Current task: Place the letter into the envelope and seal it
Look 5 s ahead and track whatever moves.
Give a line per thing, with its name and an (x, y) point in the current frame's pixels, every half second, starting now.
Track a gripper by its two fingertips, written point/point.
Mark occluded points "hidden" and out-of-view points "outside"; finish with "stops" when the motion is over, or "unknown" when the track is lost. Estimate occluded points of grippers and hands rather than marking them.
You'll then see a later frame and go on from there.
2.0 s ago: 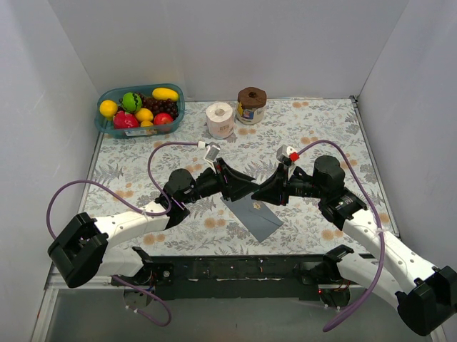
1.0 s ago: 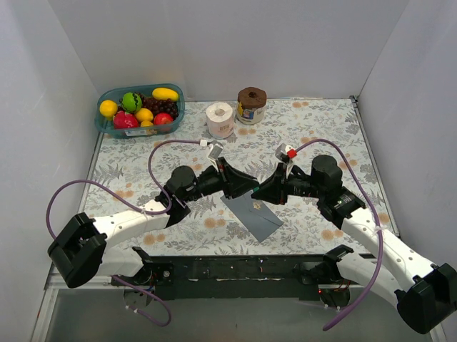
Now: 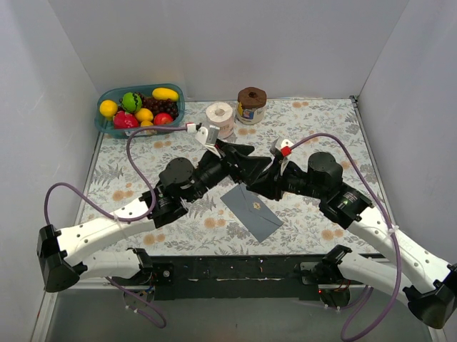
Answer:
green and white glue stick: hidden (253, 191) (253, 192) hidden hidden hidden (250, 171) (254, 173) hidden hidden hidden
robot's left gripper: (254, 148)/(271, 158) (254, 162)/(264, 178) (260, 169)/(264, 179) (263, 174)/(264, 178) (255, 147)/(260, 148) (236, 136)/(258, 140) (252, 143)/(261, 158) (258, 159)/(260, 165) (259, 144)/(262, 147) (244, 117)/(269, 121) (253, 137)/(262, 150)
robot's right gripper: (247, 185)/(249, 182) (248, 193)/(249, 189) (248, 194)/(249, 190) (248, 189)/(248, 185) (247, 164)/(250, 161) (244, 163)/(246, 160) (249, 177)/(250, 172) (250, 175)/(251, 171) (249, 158)/(251, 155) (251, 140)/(255, 138) (248, 162)/(249, 158)

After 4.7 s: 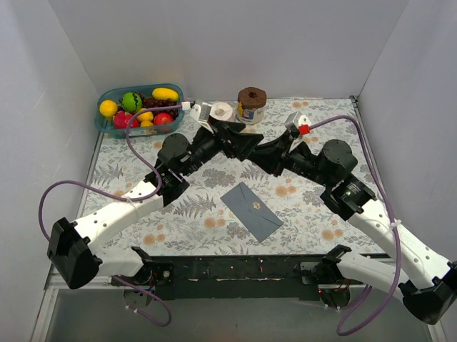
robot's left gripper: (245, 125)/(263, 134) (260, 147)/(262, 160) (260, 149)/(262, 163) (260, 152)/(261, 158) (263, 128)/(267, 130) (245, 117)/(272, 123) (250, 130)/(263, 139) (261, 142)/(265, 148) (263, 145)/(265, 147) (236, 127)/(263, 129) (237, 128)/(252, 139)
robot's right gripper: (246, 152)/(248, 149) (248, 165)/(250, 161) (250, 164)/(251, 161) (248, 166)/(250, 162) (248, 144)/(251, 141) (254, 139)/(257, 137) (253, 157)/(255, 154) (254, 158)/(256, 155) (253, 159)/(256, 155) (251, 144)/(255, 143) (256, 162)/(258, 158)

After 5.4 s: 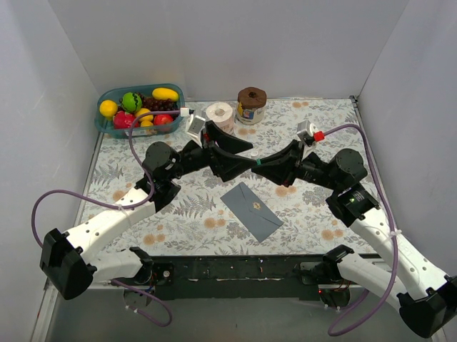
robot's left gripper: (253, 145)/(257, 160) (258, 150)/(260, 161) (261, 150)/(262, 155) (262, 152)/(263, 158) (263, 138)/(266, 140) (245, 134)/(269, 140) (252, 141)/(260, 152) (259, 150)/(262, 160) (262, 155)/(263, 159) (265, 143)/(267, 145) (259, 130)/(284, 142)
robot's right gripper: (252, 166)/(254, 163) (252, 168)/(253, 164) (252, 169)/(253, 165) (252, 169)/(253, 165) (255, 154)/(257, 152) (260, 150)/(262, 148) (258, 163)/(259, 159) (255, 166)/(256, 162) (254, 170)/(255, 166) (256, 158)/(258, 155) (267, 147)/(270, 146)

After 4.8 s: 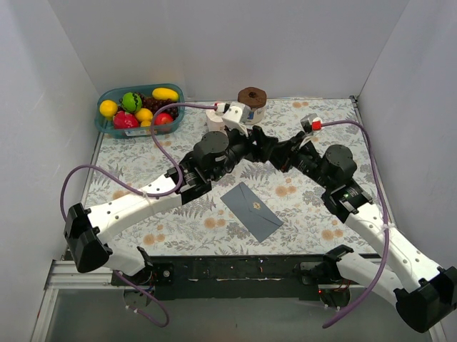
green and white glue stick: hidden (261, 160) (259, 164) (258, 169) (258, 170) (259, 170) hidden hidden hidden (274, 143) (269, 150)
robot's left gripper: (262, 133)/(277, 138) (255, 130)/(270, 144) (262, 140)/(268, 157) (262, 140)/(268, 157) (263, 141)/(269, 157) (263, 143)/(269, 159) (266, 149)/(270, 162) (267, 153)/(268, 157) (267, 140)/(271, 142) (251, 133)/(277, 138) (238, 126)/(253, 133)
robot's right gripper: (262, 147)/(264, 145) (259, 159)/(261, 156) (255, 168)/(256, 164) (254, 172)/(255, 168) (253, 174)/(254, 170) (254, 172)/(255, 168) (257, 166)/(259, 163) (256, 167)/(258, 163) (258, 154)/(260, 152) (265, 145)/(268, 144) (263, 154)/(266, 151)

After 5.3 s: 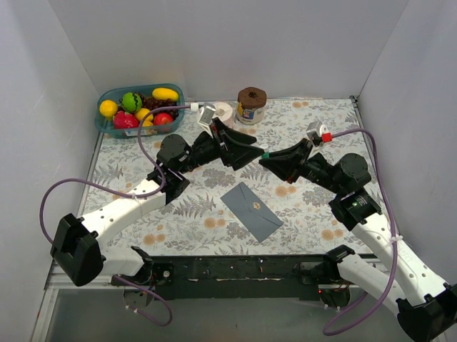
green and white glue stick: (265, 155) (263, 159) (263, 160) (262, 159) (271, 147) hidden (265, 157) (264, 164) (263, 169) stops
robot's left gripper: (256, 138)/(263, 149) (262, 142)/(266, 150) (265, 145)/(267, 151) (267, 147)/(268, 150) (272, 134)/(276, 135) (262, 134)/(288, 142) (261, 131)/(273, 142) (268, 135)/(274, 151) (268, 138)/(274, 154) stops
robot's right gripper: (261, 158)/(263, 155) (259, 161)/(260, 158) (258, 162)/(260, 159) (258, 161)/(259, 158) (266, 148)/(269, 146) (268, 153)/(271, 151) (261, 159)/(263, 156) (259, 169)/(260, 166) stops

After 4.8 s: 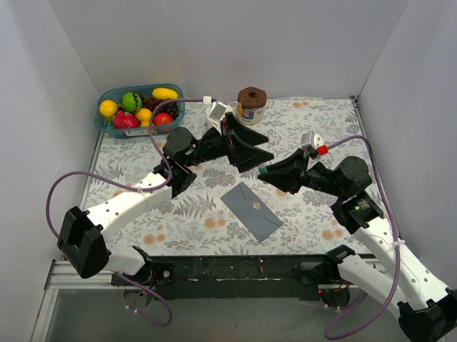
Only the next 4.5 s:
green and white glue stick: (263, 170) (263, 170) (264, 170) (264, 170) (266, 168) hidden hidden hidden (276, 152) (268, 160)
robot's left gripper: (268, 139)/(274, 154) (269, 139)/(275, 155) (269, 139)/(275, 155) (269, 139)/(275, 154) (269, 140)/(275, 155) (275, 152)/(277, 159) (276, 151)/(277, 153) (264, 131)/(285, 136) (222, 121)/(247, 119) (219, 145)/(242, 143)
robot's right gripper: (259, 173)/(260, 169) (260, 172)/(261, 168) (260, 172)/(261, 168) (261, 172)/(262, 168) (261, 171)/(263, 167) (263, 168)/(265, 164) (263, 165)/(265, 162) (266, 150)/(269, 148) (271, 151)/(274, 150) (265, 165)/(268, 163)

